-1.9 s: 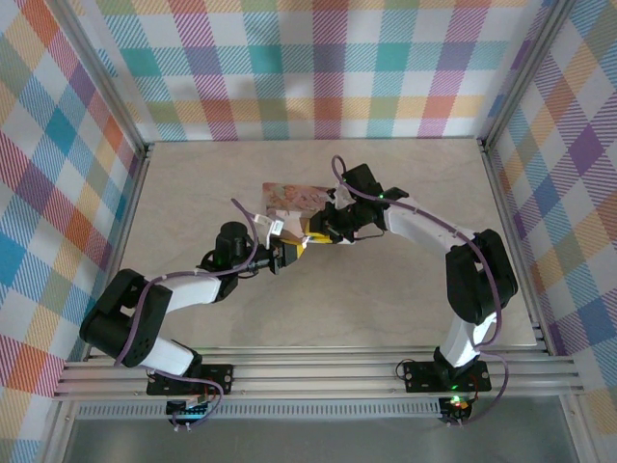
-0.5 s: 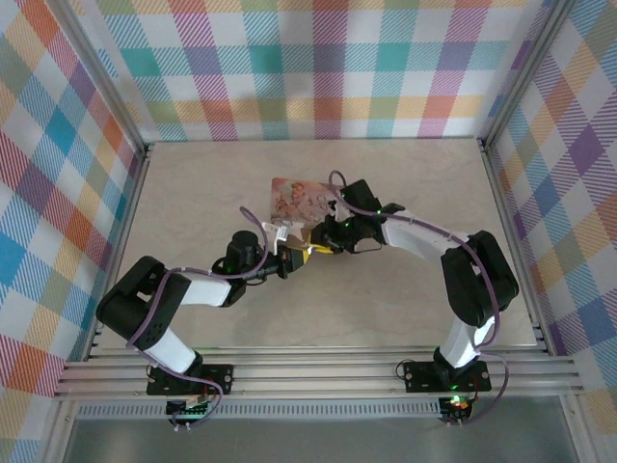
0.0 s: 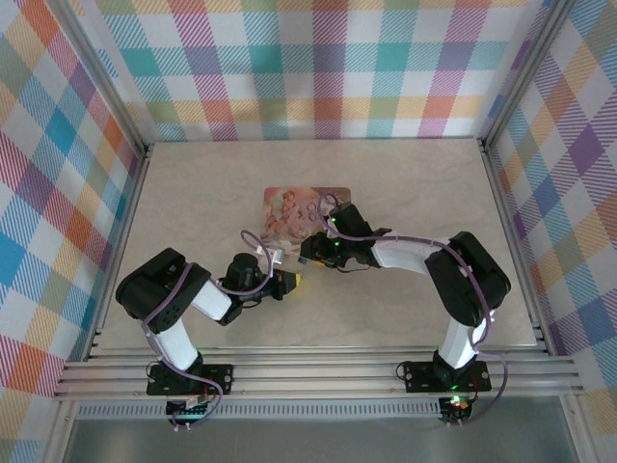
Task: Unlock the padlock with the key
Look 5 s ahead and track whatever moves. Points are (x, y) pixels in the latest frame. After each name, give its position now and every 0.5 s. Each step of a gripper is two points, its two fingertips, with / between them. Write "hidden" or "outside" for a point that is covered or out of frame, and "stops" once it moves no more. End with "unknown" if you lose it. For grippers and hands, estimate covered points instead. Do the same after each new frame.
small blue padlock: (304, 258) (305, 251) hidden hidden hidden hidden hidden (307, 243) (307, 243) (308, 239) (307, 231)
small metal key: (300, 268) (301, 259) hidden hidden hidden hidden hidden (303, 250) (302, 249) (302, 246) (303, 241)
robot's left gripper: (299, 277)/(299, 277) (297, 277)/(297, 277) (287, 277)/(287, 277) (279, 277)/(279, 277) (276, 279)/(276, 279) (281, 279)/(281, 279) (299, 269)/(299, 269) (297, 261)/(297, 261) (298, 254)/(298, 254) stops
robot's right gripper: (300, 254)/(310, 258) (304, 258)/(320, 266) (299, 259)/(317, 262) (299, 251)/(316, 252) (301, 248)/(307, 248) (308, 246)/(313, 245) (310, 246)/(313, 247) (310, 246)/(311, 246) (309, 247)/(310, 248) (313, 242)/(313, 242) (310, 235)/(311, 235)

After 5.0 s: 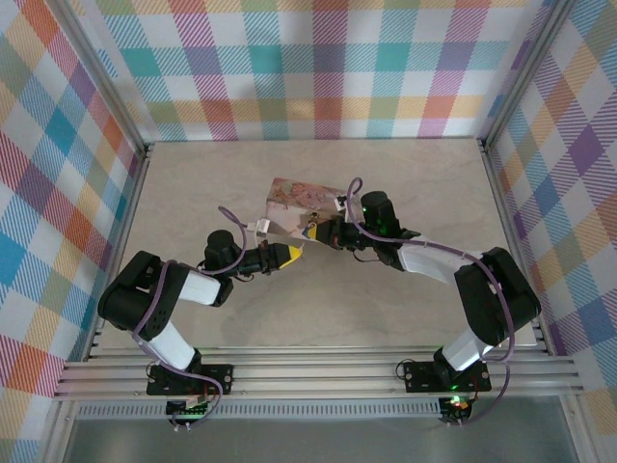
small blue padlock: (307, 231) (307, 228) (307, 228) (307, 226) (308, 226) (309, 235) (312, 260) hidden hidden hidden hidden
small metal key: (303, 241) (304, 237) (303, 237) (303, 235) (304, 234) (306, 244) (306, 267) (298, 267) (293, 267) hidden hidden
robot's left gripper: (299, 252)/(299, 252) (300, 245)/(300, 245) (300, 243)/(300, 243) (300, 240)/(300, 240) (302, 240)/(302, 240) (303, 250)/(303, 250) (301, 272)/(301, 272) (293, 273)/(293, 273) (285, 277)/(285, 277) stops
robot's right gripper: (310, 234)/(310, 235) (310, 230)/(310, 230) (310, 231)/(311, 231) (309, 229)/(310, 229) (311, 229)/(311, 229) (312, 239)/(312, 239) (317, 263)/(318, 263) (318, 268)/(335, 267) (308, 261)/(327, 259) (310, 257)/(327, 255) (313, 251)/(321, 251)

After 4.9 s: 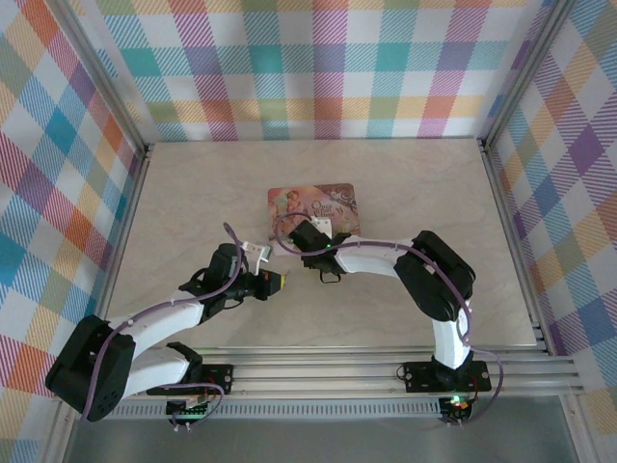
robot's left gripper: (283, 279)/(283, 279) (282, 281)/(282, 281) (287, 272)/(287, 272) (290, 273)/(290, 273) (291, 268)/(291, 268) (294, 265)/(294, 265) (296, 262)/(296, 262) (297, 258)/(297, 259) (300, 253)/(300, 253) (303, 254)/(303, 254) (306, 264)/(306, 264)
robot's right gripper: (312, 252)/(324, 252) (311, 251)/(318, 251) (309, 255)/(316, 255) (303, 255)/(309, 257) (301, 251)/(306, 253) (300, 249)/(305, 252) (300, 248)/(306, 251) (300, 248)/(305, 250) (300, 245)/(305, 248) (302, 248)/(307, 250) (303, 257)/(308, 258)

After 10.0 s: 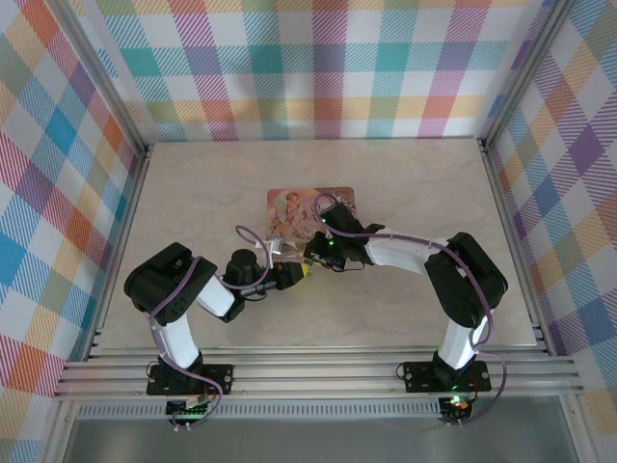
robot's left gripper: (303, 267)/(307, 267) (308, 266)/(308, 266) (310, 270)/(310, 270) (310, 273)/(310, 273) (307, 273)/(307, 273) (307, 274)/(307, 274) (306, 274)/(306, 274) (302, 274)/(306, 277) (289, 276)/(297, 281) (270, 276)/(280, 280) (265, 281)/(275, 285)
robot's right gripper: (307, 256)/(311, 259) (306, 254)/(310, 257) (308, 258)/(312, 260) (303, 258)/(316, 265) (304, 259)/(318, 268) (306, 264)/(314, 269) (309, 266)/(310, 267) (309, 266)/(309, 266) (316, 267)/(316, 267) (313, 262)/(314, 262) (311, 256)/(311, 256)

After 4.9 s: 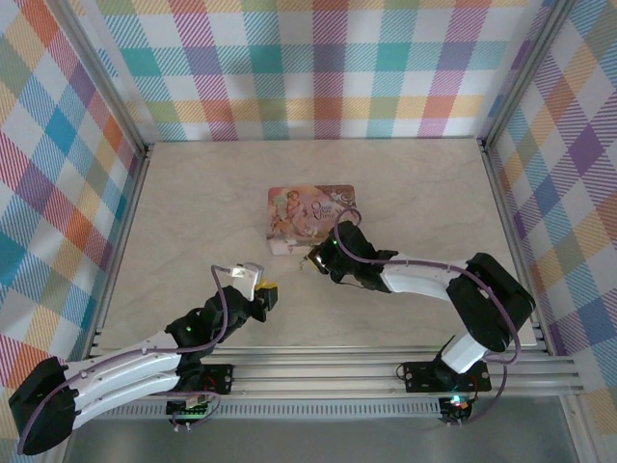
small blue padlock: (312, 255) (315, 252) (319, 248) (324, 243) (336, 243) (322, 248) (280, 306) (276, 314) stops
small metal key: (304, 261) (306, 260) (310, 254) (315, 248) (327, 250) (315, 253) (276, 318) (271, 322) stops
robot's left gripper: (265, 280)/(275, 284) (266, 280)/(276, 284) (268, 280)/(278, 284) (267, 278)/(277, 282) (251, 260)/(272, 267) (215, 252)/(254, 253) (206, 275)/(242, 267) (207, 280)/(243, 274) (207, 245)/(245, 243) (198, 234)/(234, 234) (192, 245)/(227, 243)
robot's right gripper: (311, 256)/(311, 256) (314, 254)/(314, 254) (319, 243)/(319, 243) (326, 243)/(326, 243) (344, 242)/(344, 242) (320, 240)/(320, 240) (277, 312)/(277, 312) (267, 300)/(286, 296) (345, 239)/(380, 240) (403, 235)/(438, 237) (418, 234)/(452, 237)

